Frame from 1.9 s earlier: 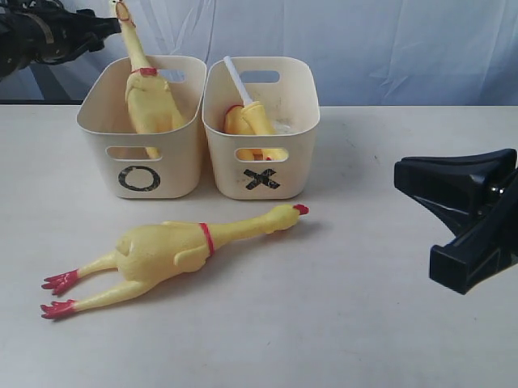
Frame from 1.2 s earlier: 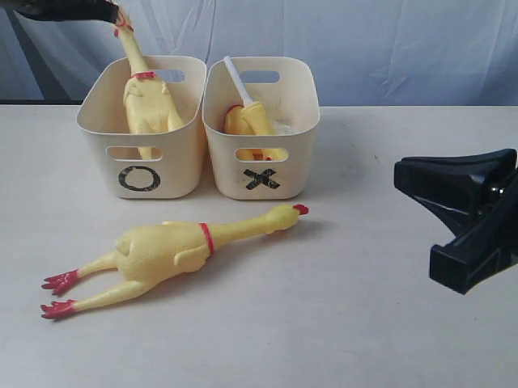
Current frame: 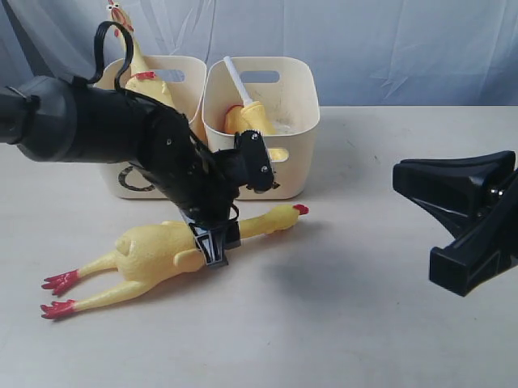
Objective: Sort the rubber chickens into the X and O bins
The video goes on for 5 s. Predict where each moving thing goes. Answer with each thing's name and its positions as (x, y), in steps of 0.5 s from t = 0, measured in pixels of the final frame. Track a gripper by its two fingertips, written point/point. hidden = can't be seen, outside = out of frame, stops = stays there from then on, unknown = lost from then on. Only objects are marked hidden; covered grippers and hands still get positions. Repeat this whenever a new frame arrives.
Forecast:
plump yellow rubber chicken: (168, 252) (168, 253) (167, 253) (173, 227) (148, 142) (114, 88) (82, 44) (49, 0) (80, 30) (111, 59) (131, 81)
left gripper: (217, 265)/(232, 244) (219, 273)/(232, 245) (221, 280)/(231, 247) (244, 214)/(239, 194) (232, 91)/(218, 76) outside outside outside outside (107, 6)/(99, 15) (127, 9)/(114, 22)

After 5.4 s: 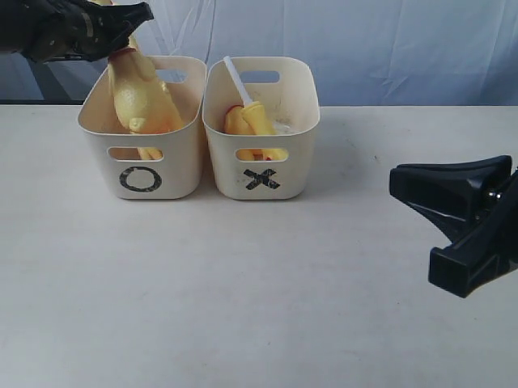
plump yellow rubber chicken: (140, 92) (143, 92) (163, 92) (171, 92) stops
left gripper: (151, 11)/(134, 31) (156, 11)/(139, 35) (153, 19)/(140, 42) (148, 18)/(136, 39) (82, 9)/(77, 15) outside outside outside outside outside outside

